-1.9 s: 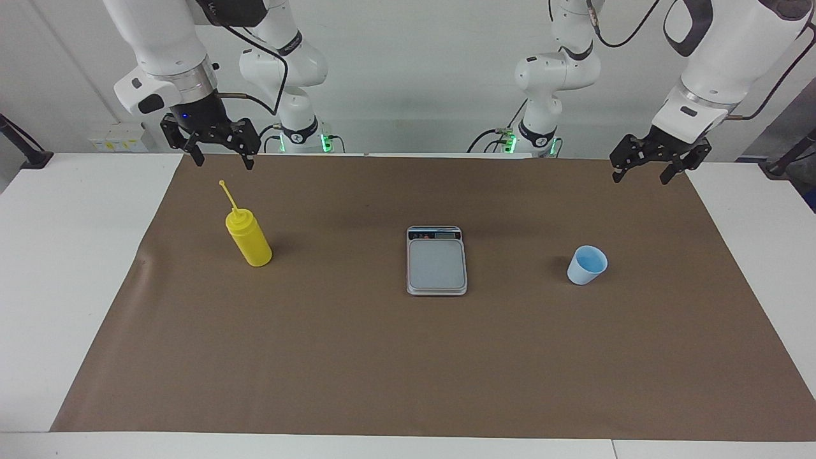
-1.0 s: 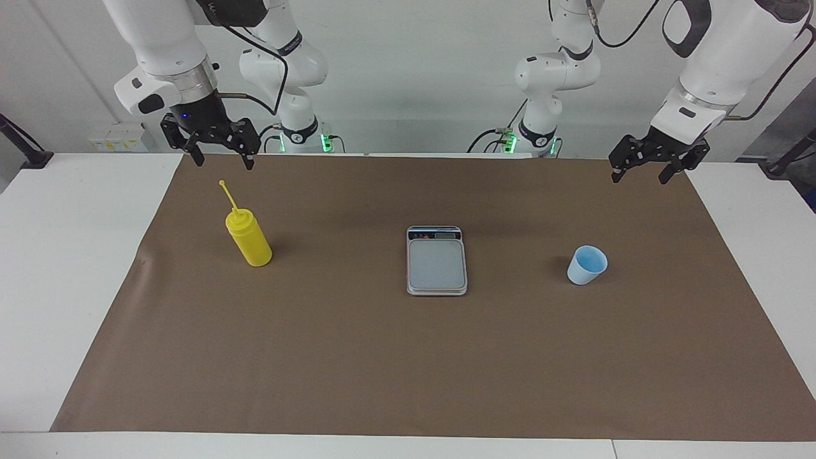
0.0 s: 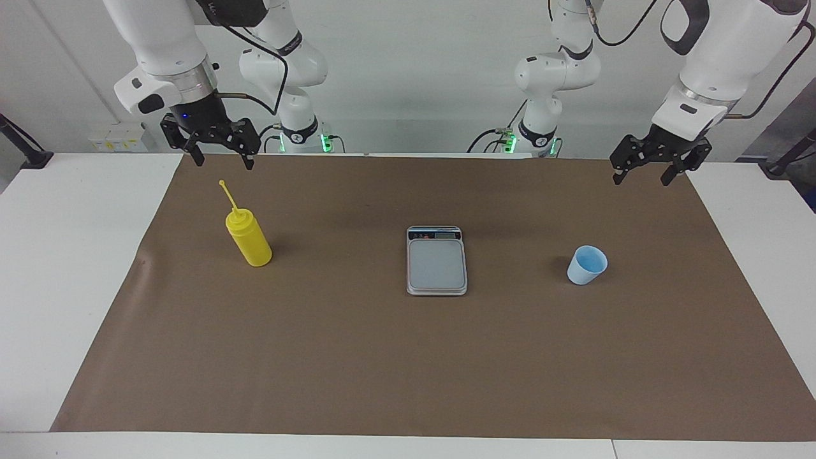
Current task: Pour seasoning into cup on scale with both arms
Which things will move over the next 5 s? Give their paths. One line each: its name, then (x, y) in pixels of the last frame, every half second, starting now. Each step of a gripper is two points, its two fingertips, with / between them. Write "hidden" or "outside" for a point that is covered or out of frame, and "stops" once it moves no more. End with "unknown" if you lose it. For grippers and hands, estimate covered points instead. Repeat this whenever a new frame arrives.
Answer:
light blue cup: (587, 265) (587, 265) (587, 265) (587, 265) (589, 266) (587, 260) (543, 246) (461, 253) (443, 258) stops
robot's left gripper: (620, 180)/(665, 181) (617, 226)/(659, 226) (602, 258)/(637, 255) (588, 264)/(620, 260) (592, 266)/(602, 264) (610, 263)/(611, 263) (554, 247)/(556, 247) (467, 254)/(468, 254) (455, 262)/(456, 262) (452, 262)/(453, 262) (445, 264)/(466, 264)

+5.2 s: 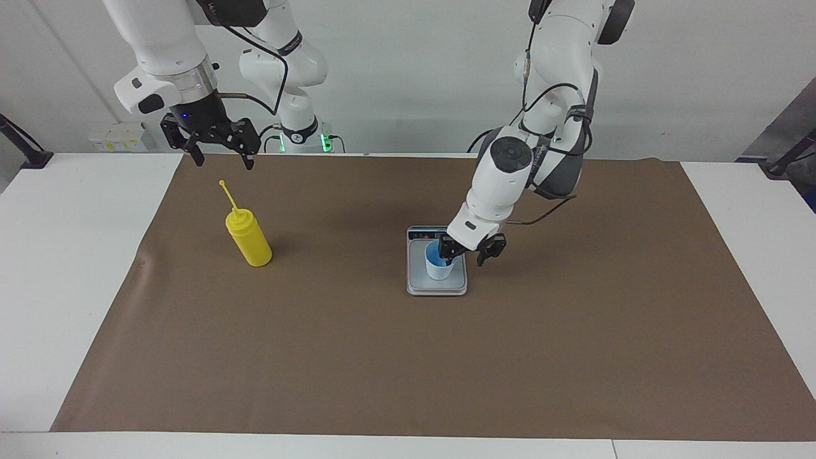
robot's left gripper: (451, 265)/(480, 264) (522, 241)/(561, 237) (588, 205)/(631, 204) (602, 177)/(647, 178) (611, 175)/(655, 175) (616, 171)/(660, 172) (616, 173)/(660, 173) (613, 175)/(656, 175) stops
robot's right gripper: (203, 162)/(249, 166) (203, 162)/(249, 166) (201, 162)/(247, 166) (199, 162)/(245, 166) (185, 168)/(230, 175) (192, 175)/(216, 194) (204, 189)/(215, 215) (208, 207)/(214, 236) (218, 219)/(219, 250) (230, 229)/(231, 259) (245, 227)/(245, 257)

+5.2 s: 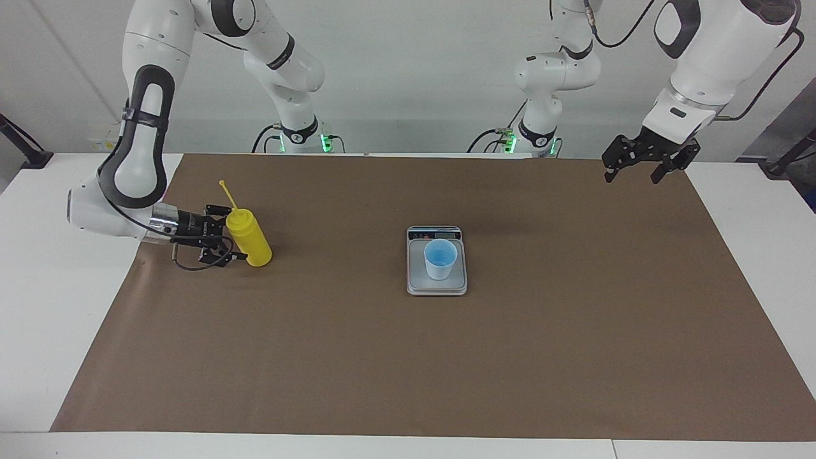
yellow squeeze bottle: (249, 236) (249, 236) (249, 234) (276, 228) (309, 222) (335, 231) (355, 246) (380, 264) (387, 275) (388, 278) (390, 282)
robot's right gripper: (247, 226)/(247, 256) (251, 227)/(251, 254) (253, 230)/(252, 246) (277, 218)/(278, 235) (310, 216)/(314, 233) (335, 225)/(337, 241) (354, 240)/(356, 256) (381, 258)/(384, 273) (388, 268)/(392, 283) (393, 272)/(397, 285) (388, 279)/(395, 292)

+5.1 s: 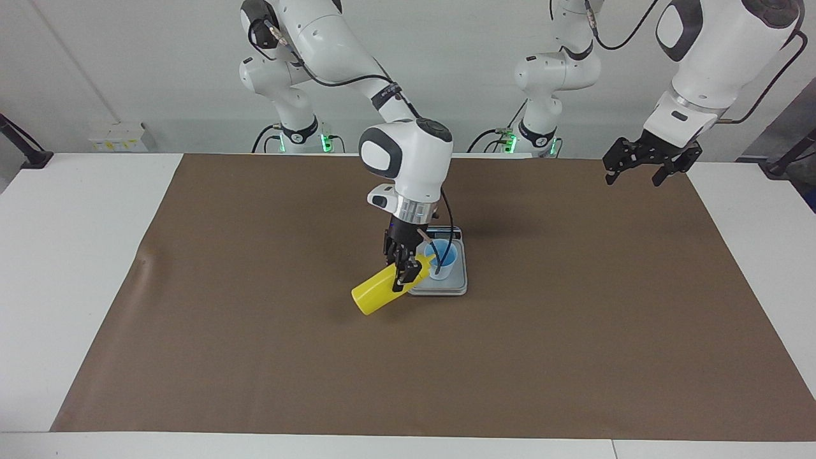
yellow squeeze bottle: (390, 283) (393, 279) (393, 277) (386, 283) (387, 284) (389, 285) (390, 286) (386, 283) (382, 269) (377, 257) (365, 248)
robot's right gripper: (387, 279)/(396, 292) (392, 273)/(401, 285) (387, 274)/(398, 284) (385, 278)/(398, 287) (386, 278)/(400, 288) (387, 279)/(400, 288) (389, 280)/(403, 288) (387, 281)/(400, 289) (386, 266)/(393, 276) (379, 252)/(379, 264) (361, 241)/(357, 254)

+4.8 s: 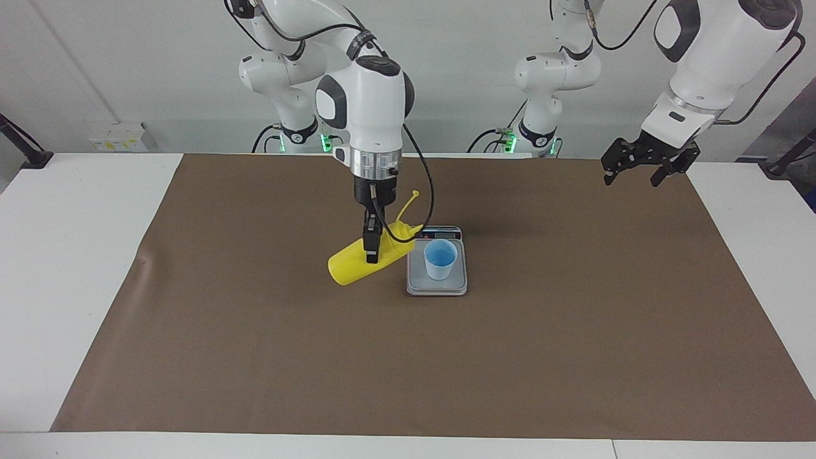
yellow squeeze bottle: (372, 252) (349, 239) (316, 230) (291, 224) (262, 219) (249, 224) (240, 238) (237, 243) stops
robot's right gripper: (370, 245)/(367, 258) (343, 231)/(340, 246) (312, 223)/(309, 240) (281, 215)/(279, 232) (262, 213)/(261, 228) (253, 221)/(251, 236) (245, 235)/(242, 249) (244, 238)/(241, 253) (242, 238)/(237, 258) (225, 229)/(220, 258) (193, 216)/(203, 240)

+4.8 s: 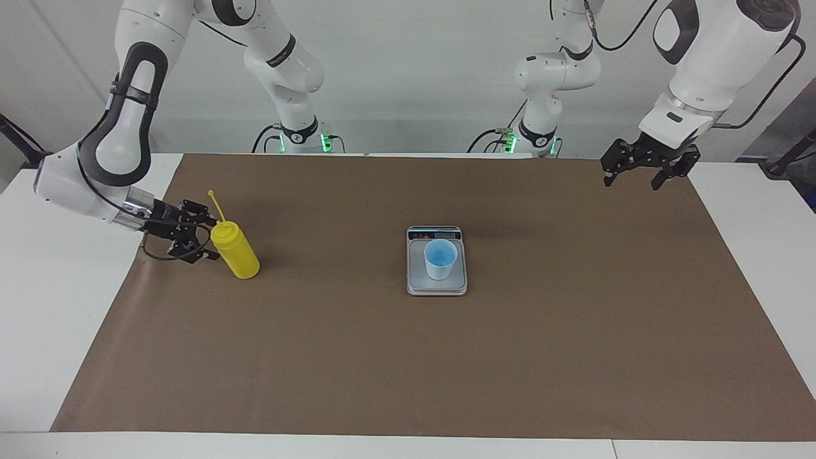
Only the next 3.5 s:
robot's right gripper: (201, 220)/(207, 246) (172, 208)/(193, 227) (202, 207)/(238, 217) (215, 195)/(258, 202) (211, 175)/(257, 180) (200, 168)/(246, 171) stops

